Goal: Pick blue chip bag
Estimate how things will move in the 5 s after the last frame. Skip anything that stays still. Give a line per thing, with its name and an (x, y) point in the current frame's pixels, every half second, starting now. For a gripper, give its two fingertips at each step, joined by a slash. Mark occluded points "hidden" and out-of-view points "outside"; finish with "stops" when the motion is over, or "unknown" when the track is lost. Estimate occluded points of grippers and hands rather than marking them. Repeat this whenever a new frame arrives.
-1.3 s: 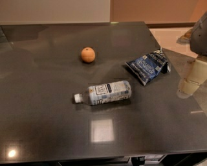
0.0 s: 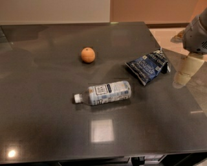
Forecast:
blue chip bag: (149, 66) (149, 66) (149, 66) (149, 66) (149, 66) (149, 66) (147, 65) (147, 62) (143, 51) (136, 38) (129, 24)
robot gripper: (177, 86)/(172, 41) (171, 80)/(166, 40) (166, 76)/(161, 41) (164, 75)/(159, 44) (163, 74)/(157, 45) (161, 73)/(156, 48) (158, 69)/(155, 54) (158, 62)/(156, 52) (154, 50)/(153, 42) (148, 36)/(148, 28) (142, 22)/(142, 14)

